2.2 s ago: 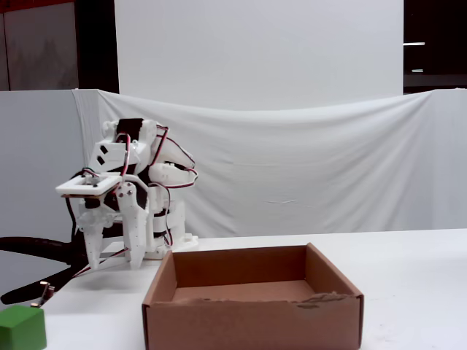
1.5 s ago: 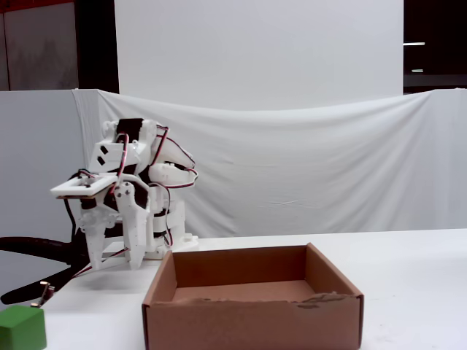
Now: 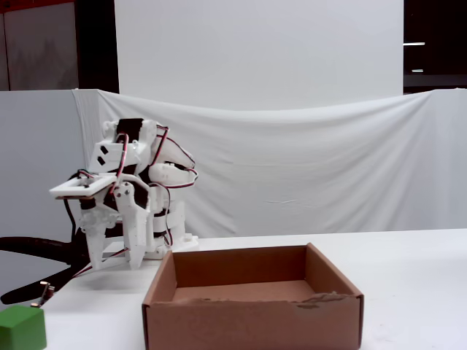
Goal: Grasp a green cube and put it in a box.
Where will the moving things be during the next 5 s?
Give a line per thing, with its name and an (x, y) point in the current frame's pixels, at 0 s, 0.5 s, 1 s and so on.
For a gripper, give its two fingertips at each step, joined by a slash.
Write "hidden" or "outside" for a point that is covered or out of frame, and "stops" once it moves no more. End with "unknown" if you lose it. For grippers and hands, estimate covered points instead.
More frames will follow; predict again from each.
white robot gripper: (97, 269)/(136, 268) (79, 265)/(115, 265) (60, 260)/(95, 262) (42, 256)/(74, 259) (20, 267)/(52, 271) (0, 278)/(31, 285) (0, 297)/(23, 306) (0, 313)/(34, 326) (1, 323)/(39, 339) (3, 325)/(34, 342) (6, 323)/(32, 338)

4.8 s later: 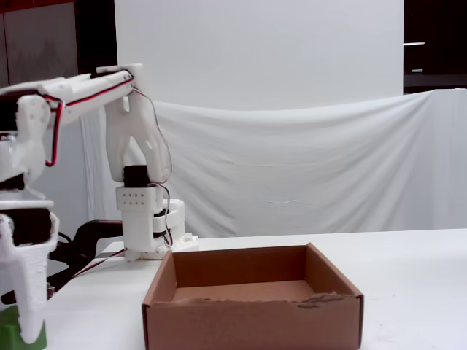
green cube: (19, 330) (22, 325) (67, 246) (176, 231) (203, 248) (207, 268) (209, 280) (211, 285) (213, 290) stops
white robot gripper: (4, 326)/(30, 342) (9, 318)/(36, 333) (46, 242)/(90, 249) (156, 234)/(199, 229) (183, 253)/(225, 246) (186, 274)/(229, 267) (187, 282)/(230, 274) (186, 280)/(231, 272) (184, 278)/(231, 269) (144, 249)/(193, 248) (113, 251)/(155, 254)

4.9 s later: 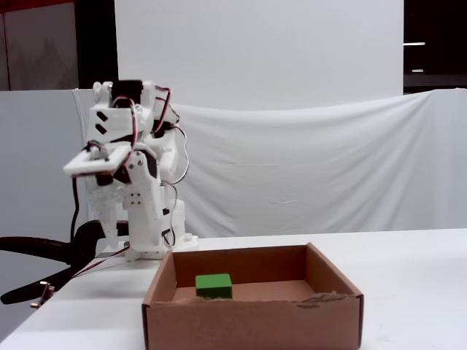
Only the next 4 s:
white robot gripper: (115, 246)/(158, 249) (107, 271)/(144, 272) (101, 269)/(134, 269) stops

